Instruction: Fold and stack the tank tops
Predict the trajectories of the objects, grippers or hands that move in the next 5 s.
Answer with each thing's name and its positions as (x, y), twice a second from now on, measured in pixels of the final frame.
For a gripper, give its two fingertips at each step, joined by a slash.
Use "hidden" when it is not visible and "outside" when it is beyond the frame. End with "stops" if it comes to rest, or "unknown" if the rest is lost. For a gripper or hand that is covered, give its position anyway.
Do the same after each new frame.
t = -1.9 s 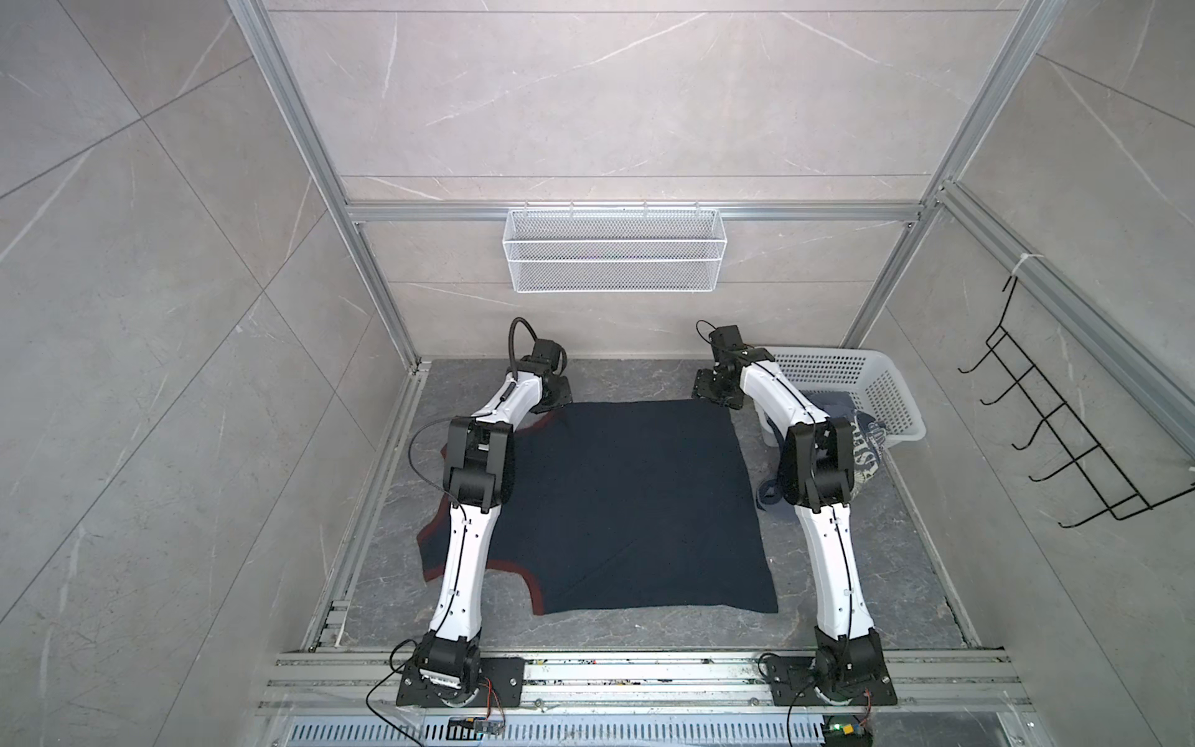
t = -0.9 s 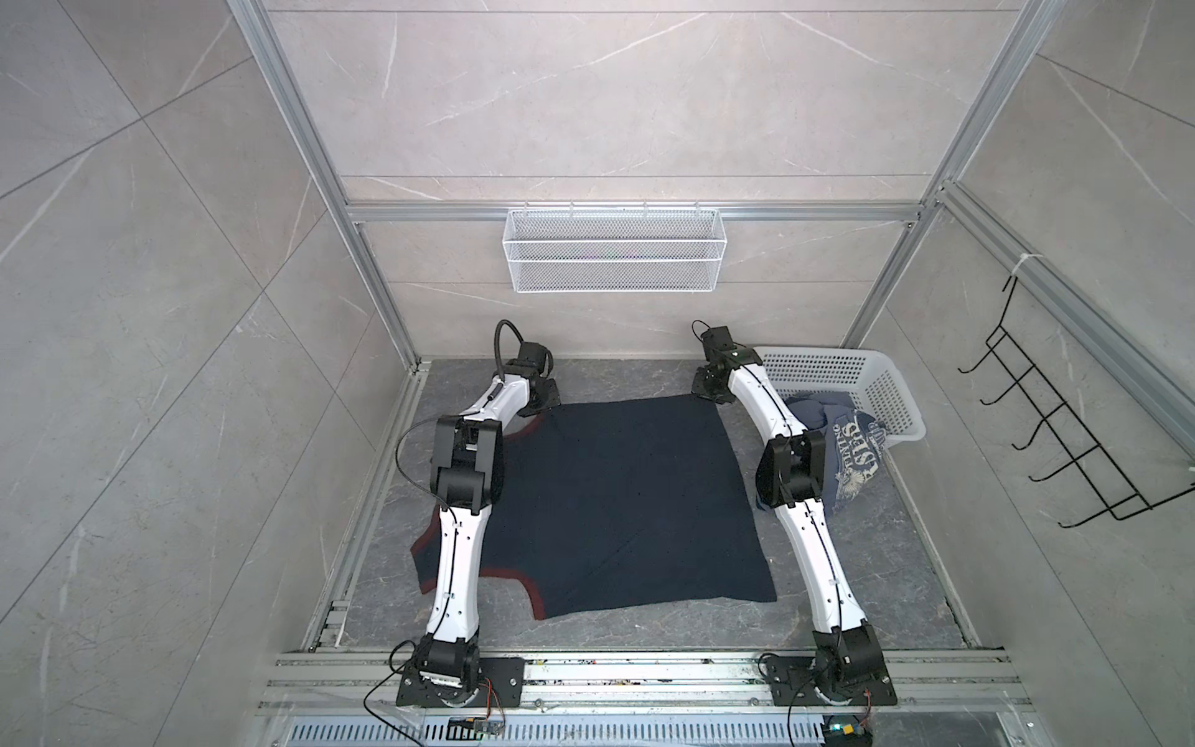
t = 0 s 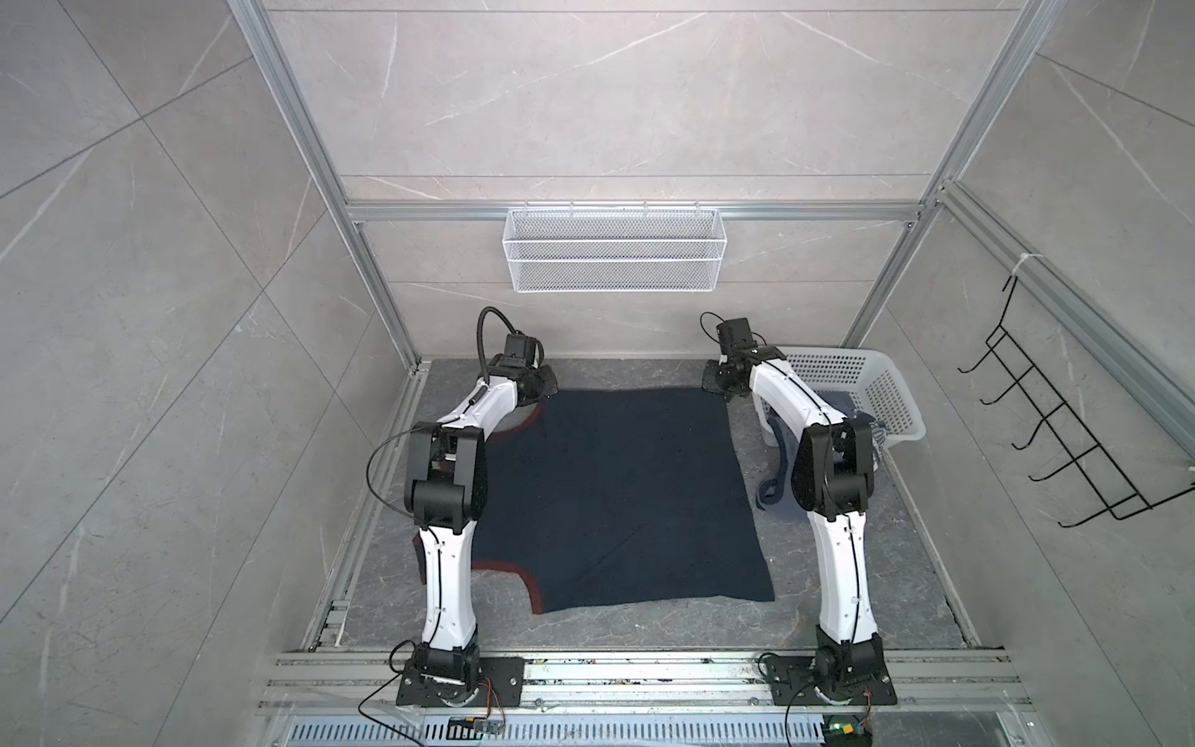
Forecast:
robot's left gripper: (546, 388)/(548, 388) (549, 405)/(550, 404) (547, 442)/(549, 441) (539, 490)/(555, 483) (536, 468)/(556, 458) (540, 488)/(557, 479) (550, 483)/(554, 481) (555, 435)/(556, 434) (549, 395)/(550, 395) (552, 377)/(553, 376) (552, 391)/(553, 391)
robot's right gripper: (715, 385)/(716, 385) (725, 408)/(725, 408) (737, 431)/(737, 432) (737, 460)/(752, 468) (734, 447)/(753, 457) (730, 459)/(749, 468) (732, 458)/(740, 461) (735, 433)/(736, 434) (728, 378)/(729, 379) (720, 365)/(721, 365) (723, 390)/(724, 390)

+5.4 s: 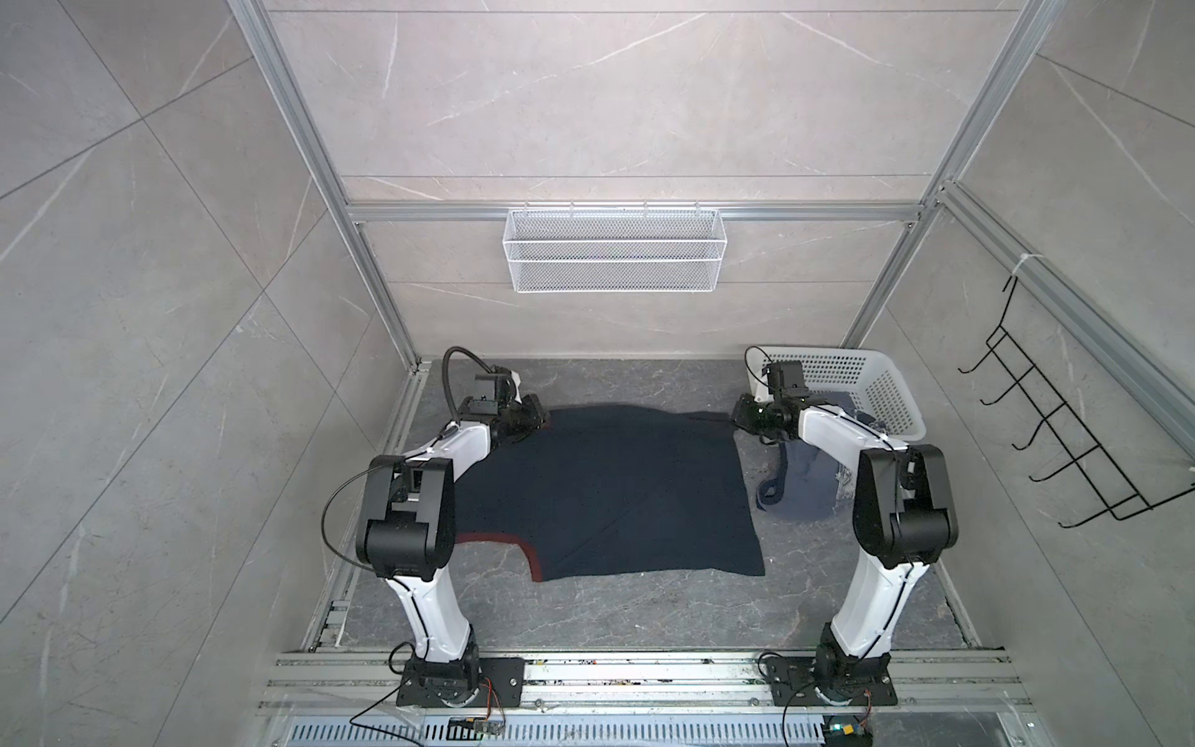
robot's left gripper: (548, 417)/(549, 416) (546, 466)/(548, 464) (525, 454)/(538, 444) (575, 452)/(589, 445) (536, 458)/(553, 445) (463, 393)/(479, 377) (466, 423)/(482, 411) (467, 415)/(473, 411) (452, 410)/(454, 408) (449, 439)/(453, 433) (438, 459)/(446, 444)
robot's right gripper: (732, 418)/(733, 418) (741, 454)/(741, 455) (740, 442)/(763, 456) (682, 439)/(704, 449) (692, 441)/(712, 454) (692, 442)/(712, 455) (692, 442)/(712, 455) (692, 442)/(712, 455) (692, 442)/(712, 455) (692, 442)/(712, 455) (700, 446)/(722, 459)

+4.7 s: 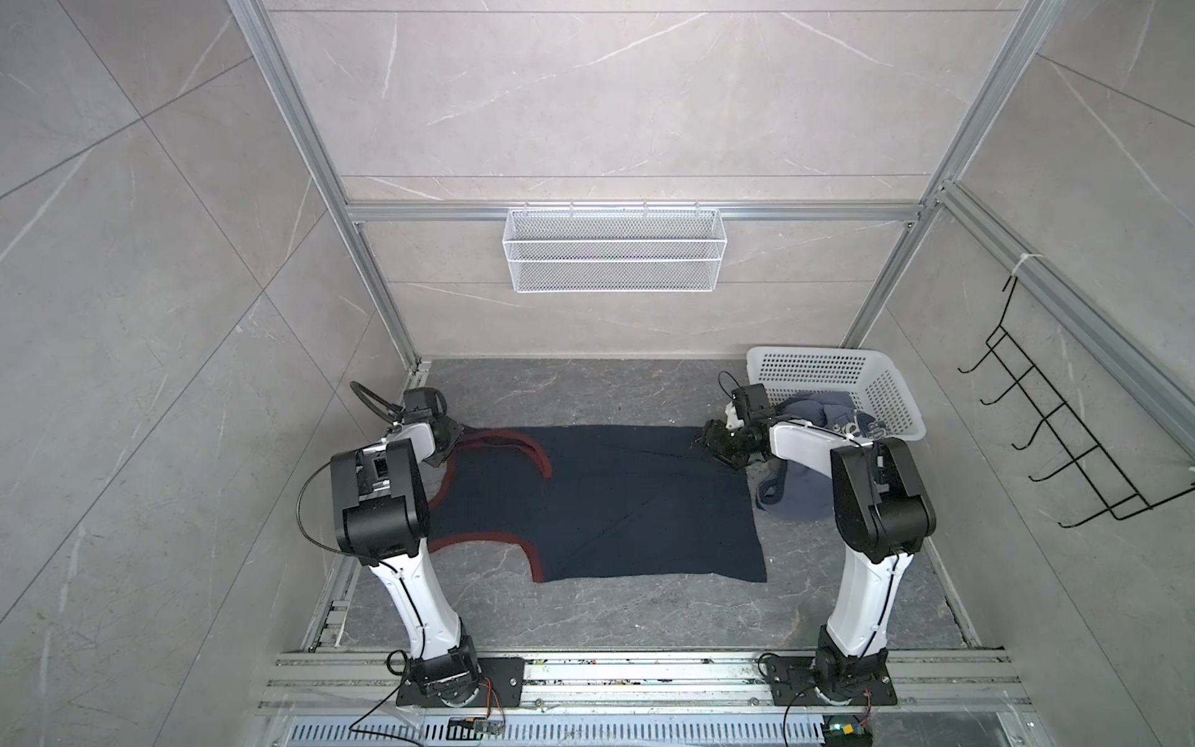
navy tank top with red trim: (601, 499) (601, 499) (601, 499) (601, 499) (601, 499) (601, 499) (599, 495) (596, 489) (594, 479) stops
robot's left gripper: (444, 448)/(452, 436) (434, 453)/(444, 434) (495, 487)/(514, 468) (519, 581)/(538, 568) (532, 587)/(545, 578) (534, 582)/(541, 578) (538, 578)/(541, 576) (550, 535)/(552, 534) (544, 485)/(545, 484) stops
robot's right gripper: (694, 444)/(715, 457) (698, 444)/(721, 455) (715, 484)/(741, 494) (741, 553)/(768, 569) (742, 563)/(767, 579) (748, 570)/(767, 582) (758, 576)/(761, 577) (769, 527)/(770, 527) (763, 481)/(764, 481) (746, 471)/(747, 471) (746, 464)/(747, 464)

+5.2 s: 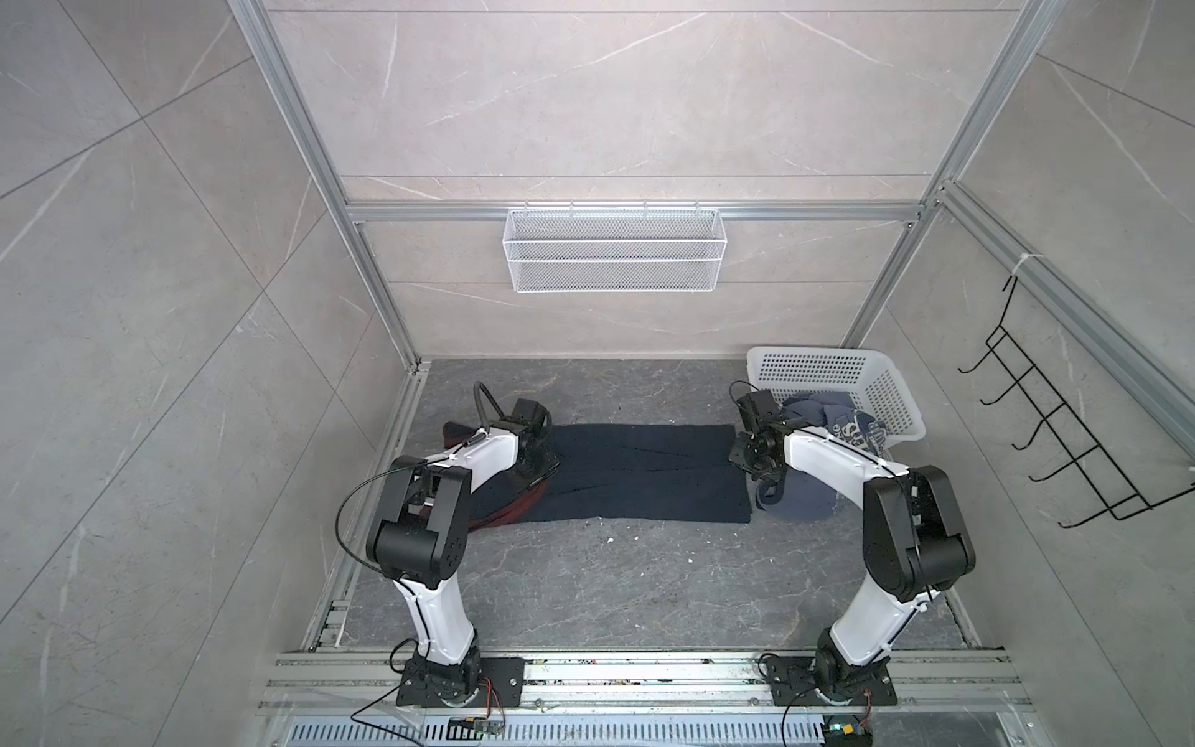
robot's left gripper: (536, 483)/(548, 474) (483, 488)/(508, 470) (444, 568)/(459, 536) (439, 538)/(442, 513) (437, 503)/(441, 485) (433, 510)/(438, 492) (422, 519)/(428, 499) (435, 516)/(451, 493) (442, 555)/(465, 529) (440, 537)/(458, 511) (442, 546)/(466, 513)
robot's right gripper: (741, 460)/(756, 467) (697, 462)/(727, 468) (686, 479)/(719, 486) (684, 487)/(717, 492) (683, 487)/(716, 493) (683, 487)/(716, 493) (696, 485)/(728, 492) (700, 484)/(732, 493) (696, 490)/(726, 499) stops

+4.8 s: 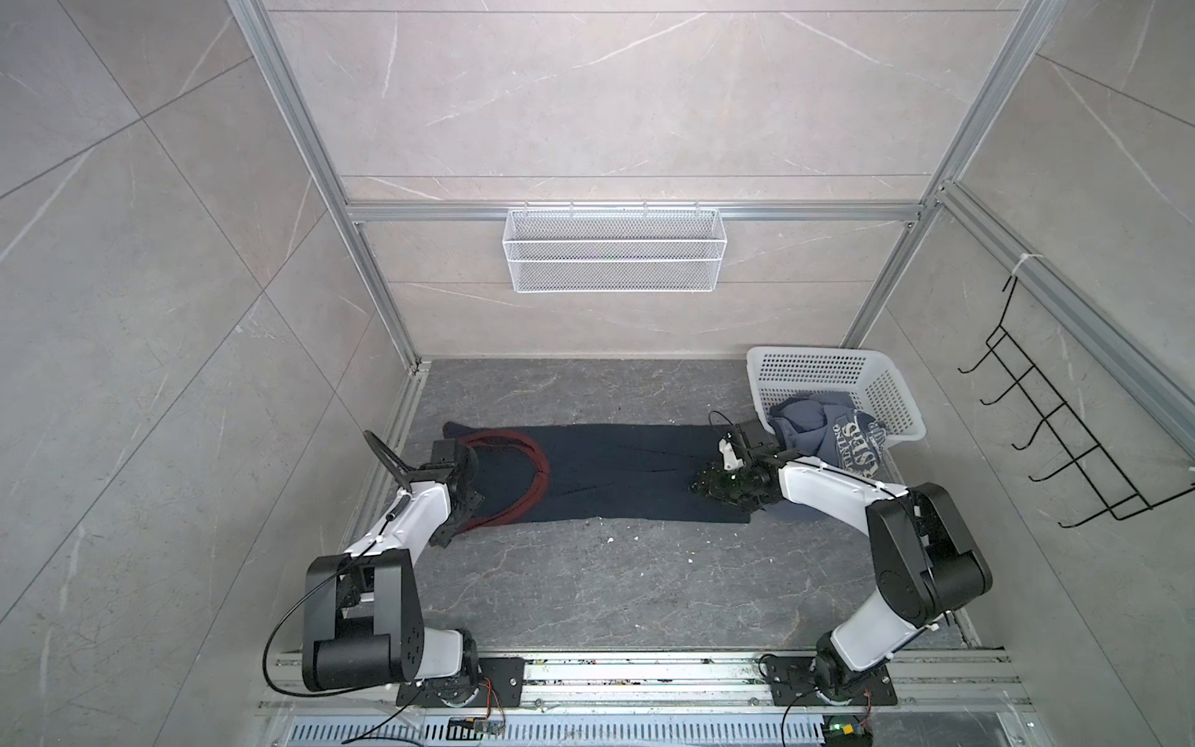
robot's left gripper: (442, 537)/(463, 508) (442, 542)/(466, 508) (446, 548)/(471, 508) (440, 532)/(459, 502) (439, 510)/(453, 489) (438, 497)/(447, 485) (433, 484)/(435, 482) (428, 505)/(433, 498) (405, 517)/(430, 479) (503, 500)/(539, 473) (539, 498)/(567, 481)
robot's right gripper: (691, 489)/(720, 499) (691, 489)/(719, 500) (691, 489)/(719, 500) (693, 489)/(721, 501) (693, 489)/(721, 501) (694, 489)/(722, 500) (698, 491)/(727, 502) (701, 485)/(731, 496) (707, 482)/(737, 493) (702, 464)/(733, 474) (690, 470)/(723, 477)

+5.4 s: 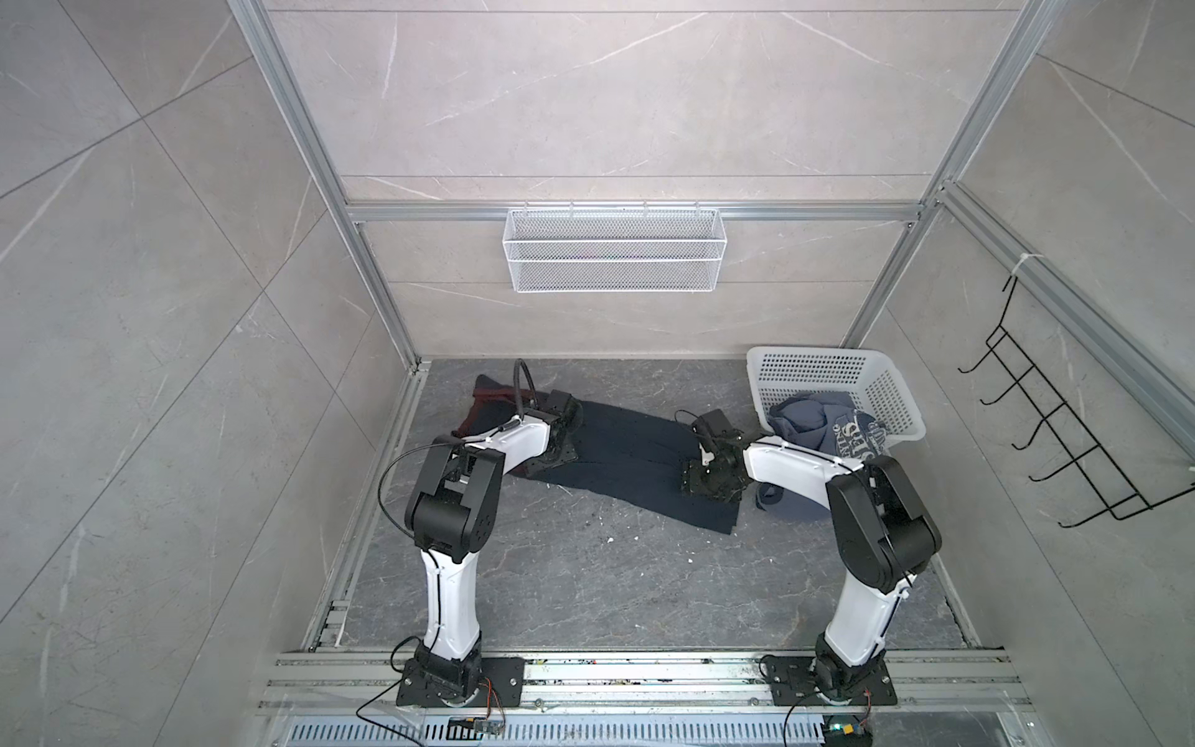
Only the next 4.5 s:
navy tank top with red trim: (601, 454) (610, 463) (618, 472) (623, 479) (614, 499) (611, 510) stops
robot's left gripper: (538, 468)/(565, 458) (546, 457)/(576, 455) (568, 447)/(599, 439) (581, 455)/(611, 448) (584, 453)/(614, 452) (596, 459)/(628, 459) (552, 500)/(589, 489) (541, 633)/(574, 620) (552, 654)/(577, 642) (567, 650)/(576, 646)
robot's right gripper: (682, 493)/(714, 497) (649, 561)/(684, 559) (673, 514)/(712, 512) (667, 528)/(700, 523) (620, 597)/(651, 582) (623, 613)/(657, 592) (683, 586)/(713, 586) (691, 617)/(710, 618) (686, 627)/(697, 629) (686, 625)/(688, 625)

